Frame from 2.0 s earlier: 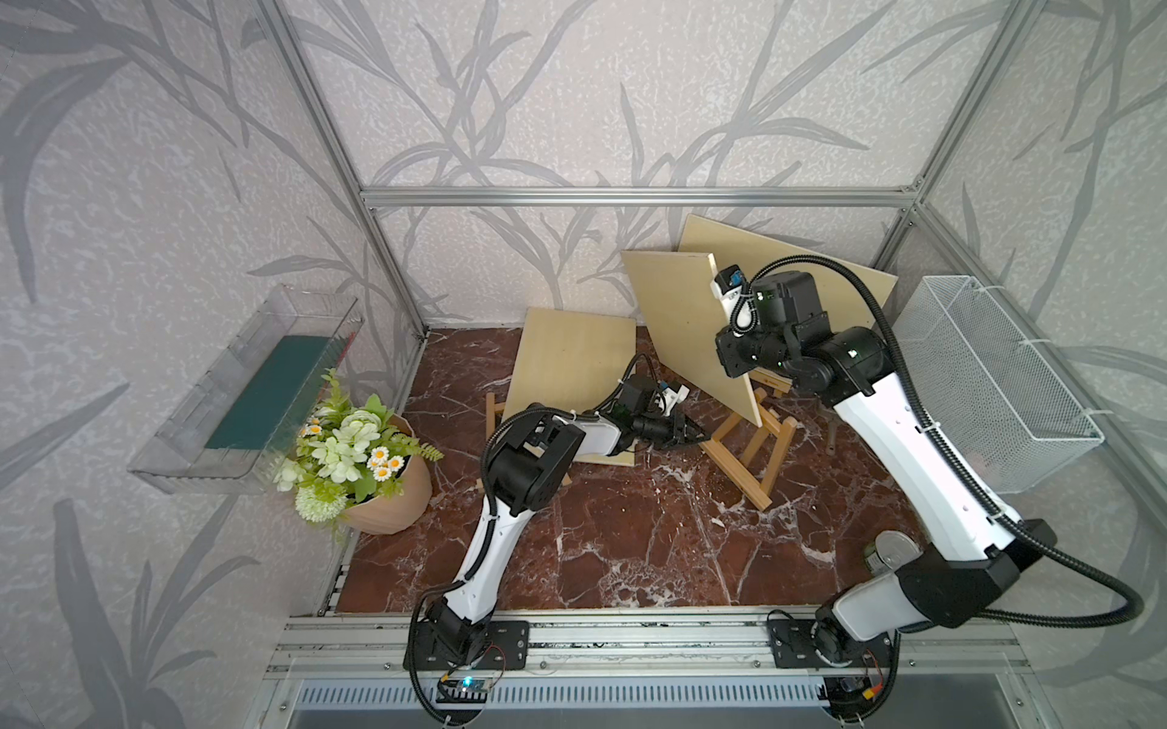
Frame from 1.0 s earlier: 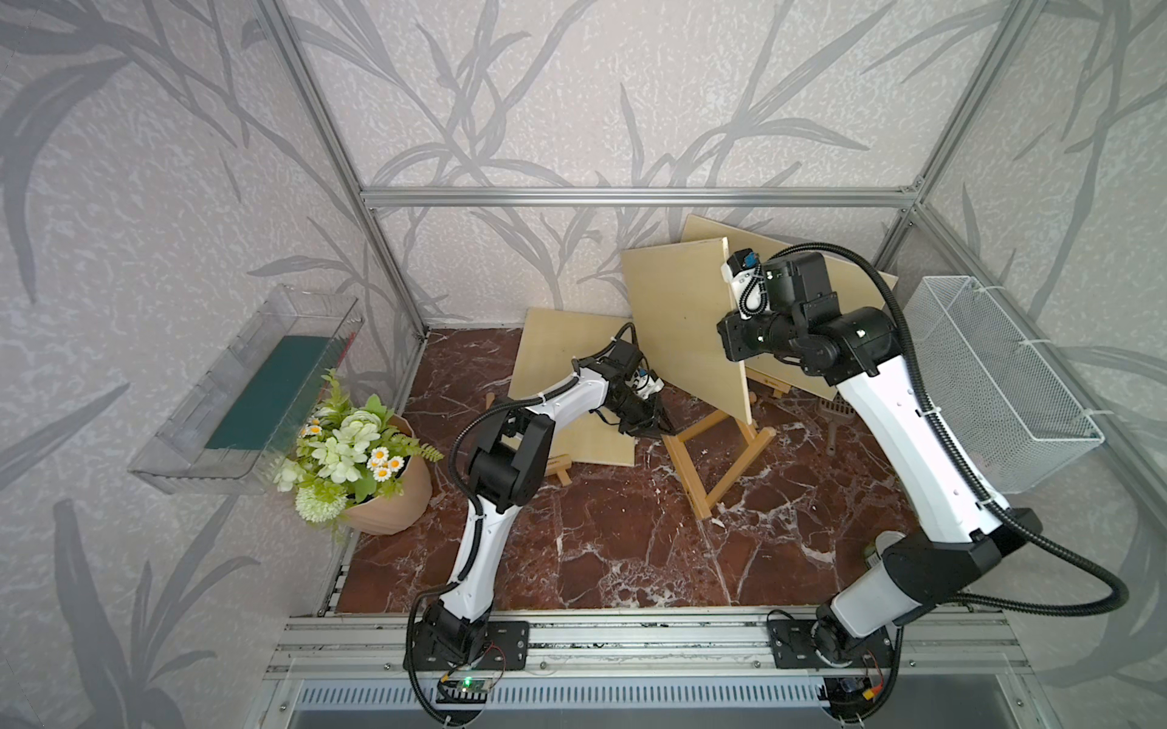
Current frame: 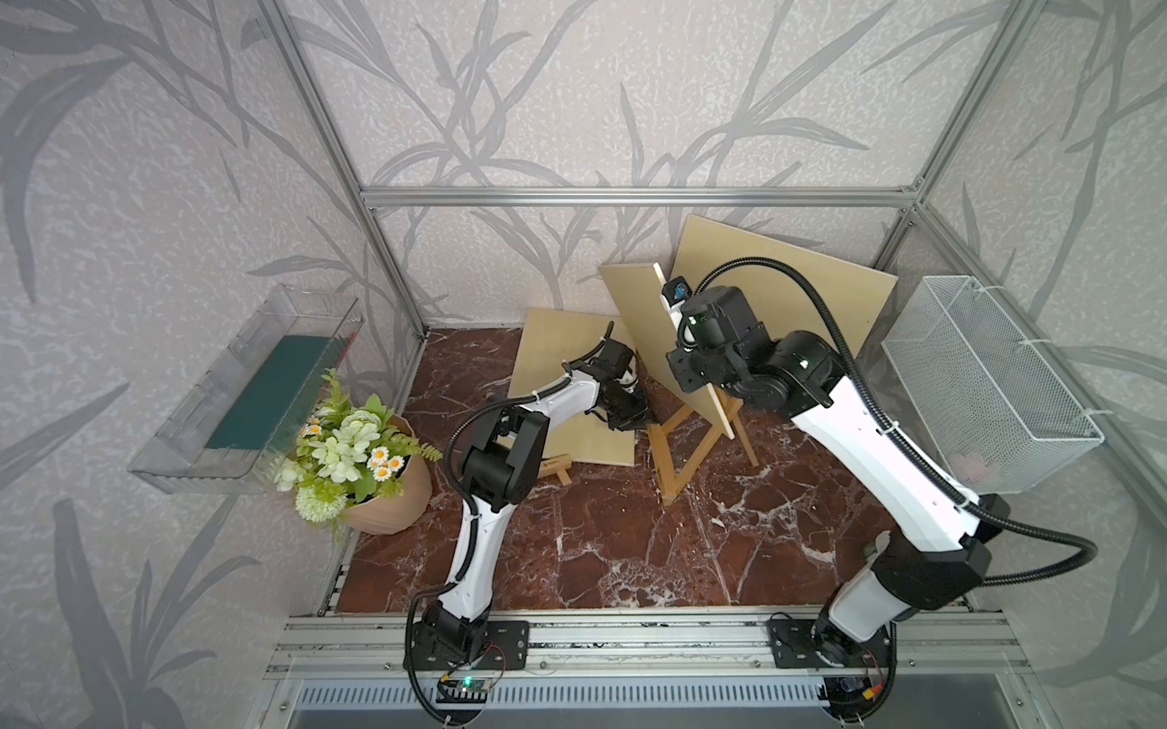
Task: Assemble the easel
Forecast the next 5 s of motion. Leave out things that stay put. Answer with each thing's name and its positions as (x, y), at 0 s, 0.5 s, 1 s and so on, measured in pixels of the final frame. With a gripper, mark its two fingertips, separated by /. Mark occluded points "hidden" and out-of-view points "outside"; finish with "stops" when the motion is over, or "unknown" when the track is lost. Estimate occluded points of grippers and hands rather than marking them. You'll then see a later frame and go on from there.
plywood board: (667, 341) (678, 360) (678, 366) (677, 366) (684, 362) (690, 357) stops
robot's left gripper: (647, 423)/(653, 420) (650, 414)/(655, 410) (642, 406)/(647, 403) stops
robot's right gripper: (683, 345)/(687, 343) (712, 380)/(716, 379) (706, 401)/(709, 400) (709, 416)/(712, 416) (711, 428)/(716, 428) (732, 533)/(747, 527) (742, 501)/(766, 496) (743, 356)/(780, 352) (735, 348)/(762, 345) (748, 324)/(773, 326) (717, 327)/(734, 329)

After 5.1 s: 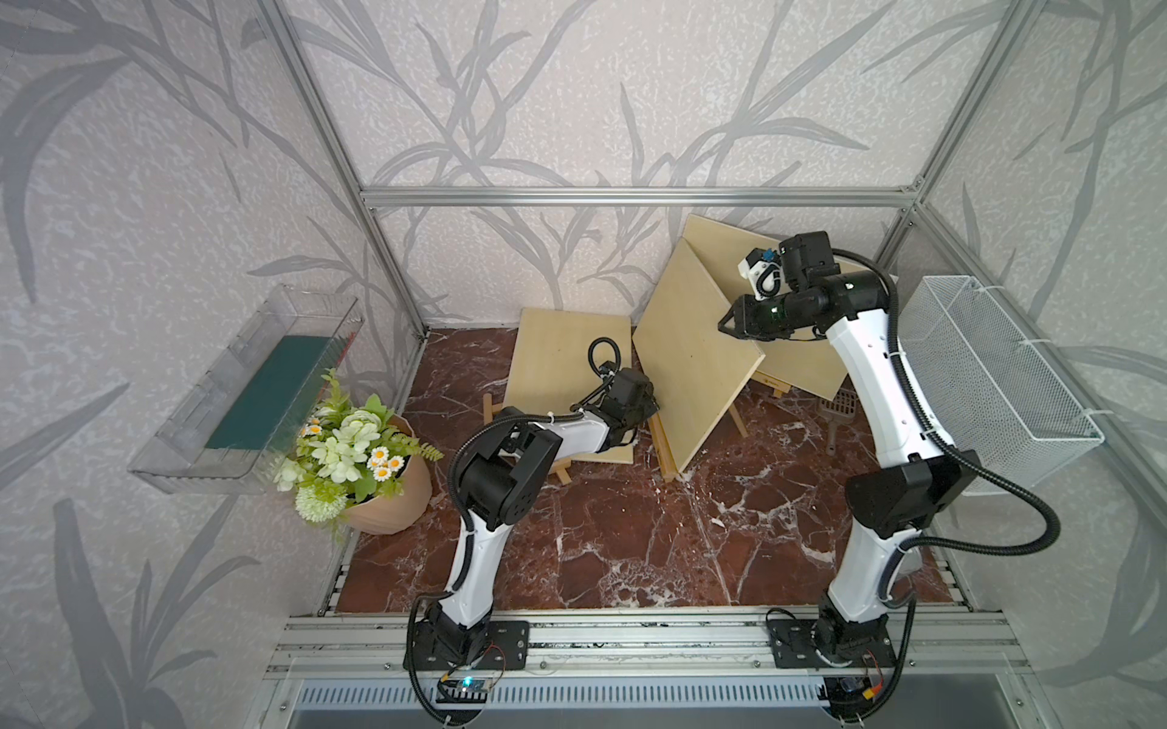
plywood board: (693, 355) (693, 355) (702, 369) (712, 384) (716, 390) (717, 392) (717, 392) (724, 389) (738, 386) (752, 384) (753, 383)
small wooden easel: (689, 416) (689, 417) (691, 418) (692, 419) (693, 419) (693, 419) (693, 419) (707, 419) (728, 418) (741, 416) (742, 416)
robot's left gripper: (644, 402)/(649, 398) (643, 401)/(648, 398) (644, 402)/(649, 399) (642, 403)/(651, 397) (616, 409)/(645, 396) (549, 399)/(584, 380) (501, 420)/(539, 398) (492, 420)/(532, 398) (502, 420)/(541, 401) (505, 418)/(545, 400) (554, 406)/(593, 396)
robot's right gripper: (718, 327)/(729, 328) (727, 337)/(730, 337) (753, 390)/(756, 390) (756, 401)/(759, 401) (741, 392)/(775, 387) (654, 384)/(688, 359) (595, 448)/(623, 429) (620, 455)/(649, 440) (662, 450)/(694, 442) (668, 450)/(700, 444) (664, 418)/(698, 412)

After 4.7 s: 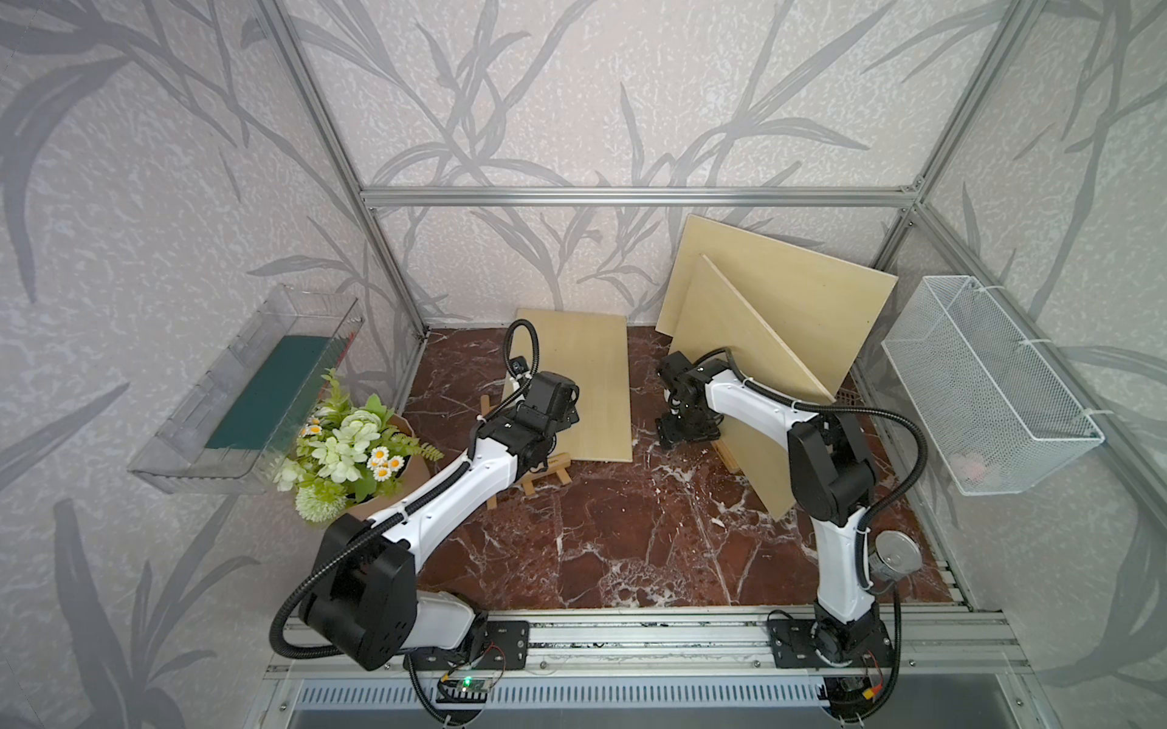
plywood board: (753, 383) (753, 383) (753, 383) (754, 381) (755, 379) (738, 397) (735, 414) (744, 417) (748, 432) stops
small wooden easel: (742, 416) (742, 416) (742, 416) (744, 415) (747, 414) (747, 414) (755, 416) (762, 416) stops
robot's left gripper: (518, 414)/(559, 399) (600, 402)/(635, 396) (694, 416)/(712, 412) (705, 425)/(718, 423) (713, 422)/(720, 420) (698, 415)/(698, 415) (677, 426)/(678, 426) (686, 418)/(686, 418) (702, 413)/(702, 413) stops
robot's right gripper: (665, 447)/(698, 441) (668, 394)/(702, 387) (693, 357)/(733, 340) (696, 362)/(735, 344) (698, 366)/(737, 347) (711, 360)/(751, 346) (731, 365)/(770, 360) (716, 387)/(751, 383) (684, 431)/(717, 415) (700, 441)/(724, 418) (717, 436)/(723, 430)

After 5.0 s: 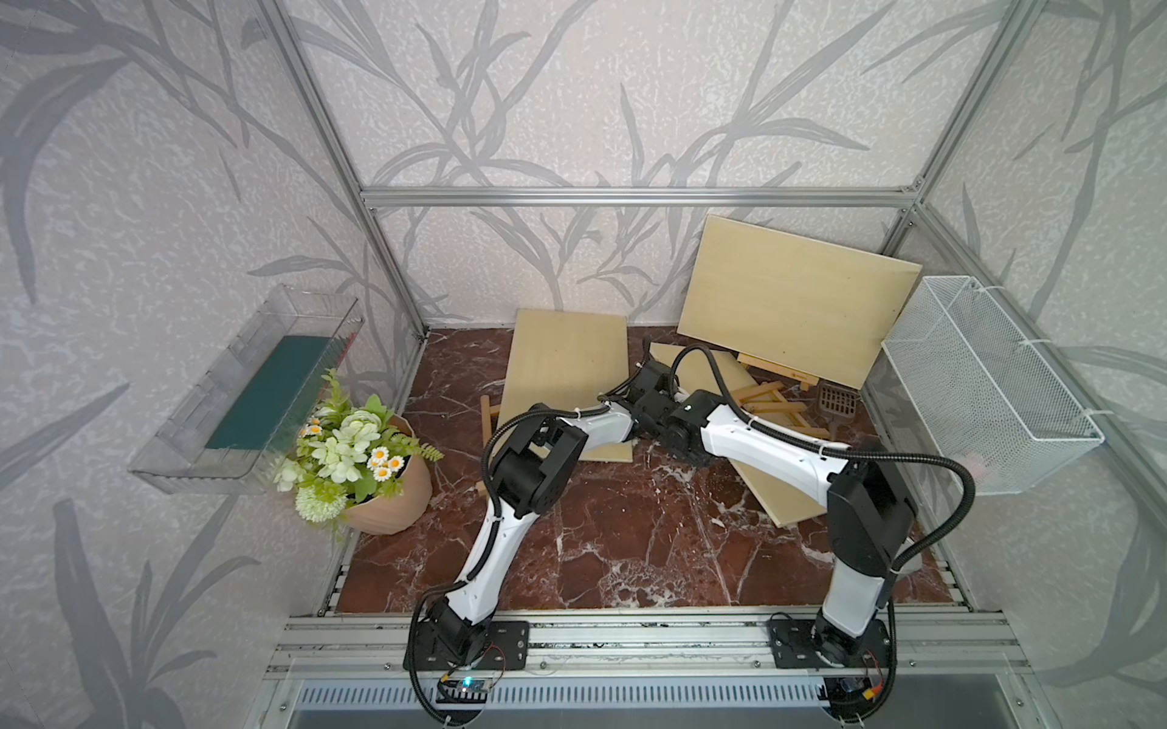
plywood board: (749, 428) (753, 421) (762, 405) (760, 363) (763, 327) (766, 318) (766, 326) (766, 334) stops
small wooden easel: (768, 410) (773, 410) hidden hidden (780, 434) stops
robot's left gripper: (702, 413)/(702, 413) (702, 404)/(702, 404) (697, 395)/(699, 395) (714, 398)/(729, 394) (730, 407)/(751, 394) (732, 415)/(752, 405) (738, 439)/(760, 449) (720, 438)/(729, 444) (712, 455)/(731, 470) (720, 443)/(733, 454) (728, 448)/(731, 450)
robot's right gripper: (719, 433)/(724, 428) (731, 423)/(734, 421) (755, 405)/(758, 402) (760, 364)/(764, 362) (772, 330)/(777, 328) (791, 321)/(796, 319) (780, 335)/(785, 332) (779, 336)/(783, 334) stops

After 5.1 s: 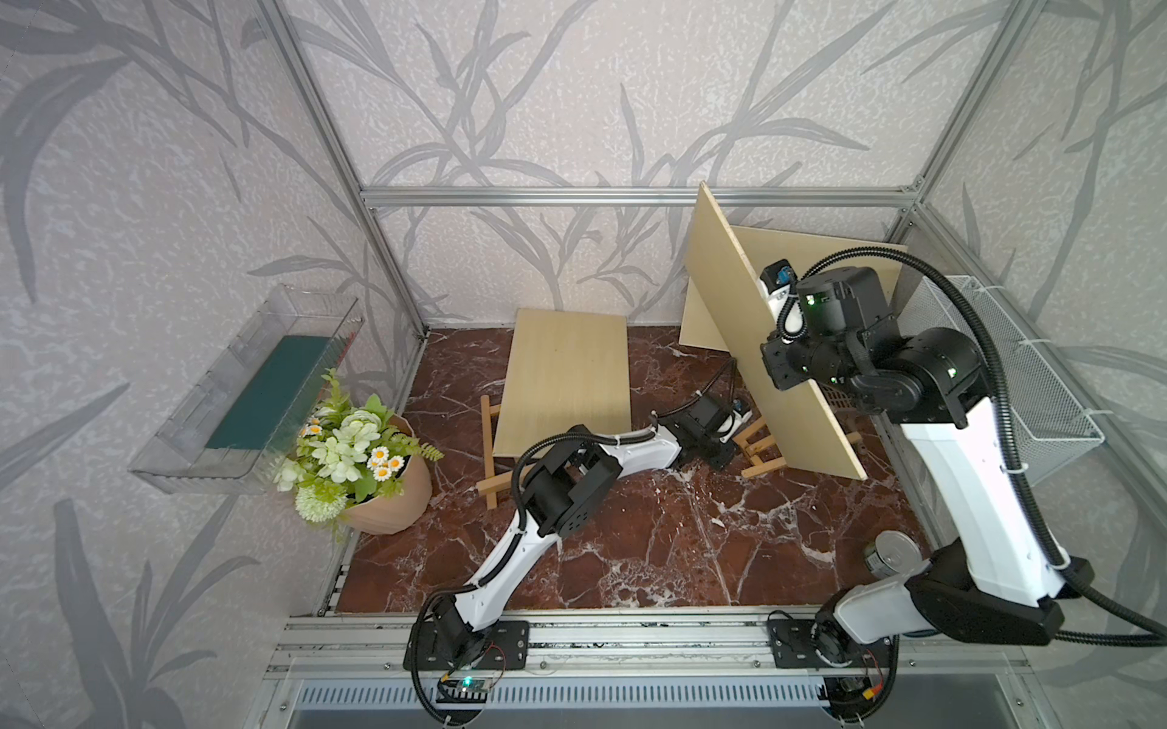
plywood board: (760, 335) (752, 339) (744, 342) (754, 345) (792, 346) (798, 353) (797, 354) (799, 354) (801, 355) (782, 370) (786, 375)
small wooden easel: (779, 441) (745, 452) (732, 452) (728, 451) (732, 453) (733, 454) (733, 462) (712, 438) (678, 399) (675, 417) (673, 404)
robot's left gripper: (728, 448)/(731, 451) (686, 465)/(689, 469) (638, 455)/(659, 479) (700, 452)/(711, 468) (707, 457)/(712, 465) (707, 452)/(716, 466) (707, 461)/(714, 471) (695, 455)/(699, 461) (667, 391)/(673, 392) (651, 398)/(657, 393) (657, 398)/(659, 391)
robot's right gripper: (771, 339)/(775, 338) (764, 343)/(768, 341) (743, 343)/(747, 342) (771, 322)/(775, 321) (797, 336)/(802, 335) (809, 347)/(813, 346) (804, 348)/(808, 347) (817, 339)/(821, 338) (811, 347)/(815, 346) (788, 360)/(792, 360) (790, 366)/(794, 366)

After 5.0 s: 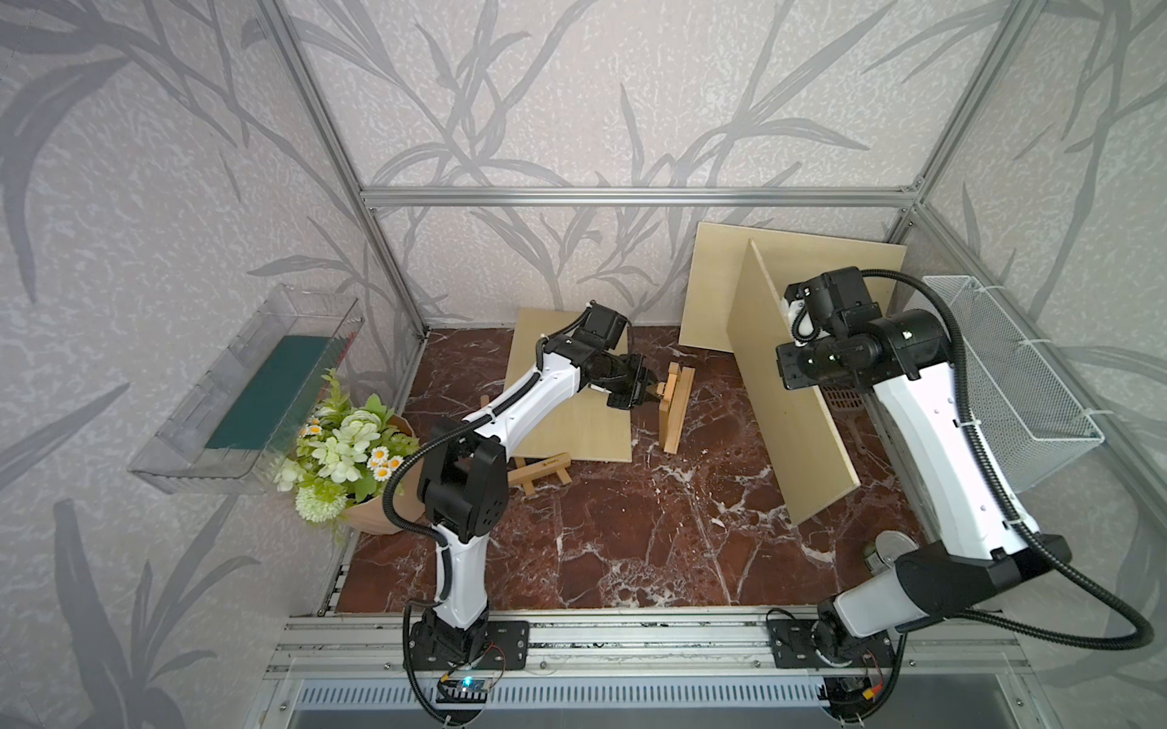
plywood board: (786, 375) (784, 373) (745, 366) (706, 365) (691, 365) (676, 366) (667, 367) stops
small wooden easel: (673, 405) (668, 398) (658, 392) (647, 379) stops
robot's left gripper: (657, 398)/(659, 391) (632, 397)/(632, 390) (627, 396)/(627, 388) (619, 422)/(617, 384) (588, 430)/(599, 388) (543, 445)/(567, 405) (541, 446)/(565, 407) (499, 448)/(523, 406) (476, 450)/(504, 407) (514, 438)/(555, 416) (592, 387)/(624, 393)
robot's right gripper: (790, 366)/(794, 366) (791, 366)/(795, 365) (752, 364)/(755, 363) (708, 355)/(712, 354) (691, 343)/(694, 342) (679, 351)/(682, 349) (651, 336)/(684, 320) (583, 400)/(610, 371) (567, 437)/(588, 413) (579, 405)/(604, 375) (717, 295)/(756, 282)

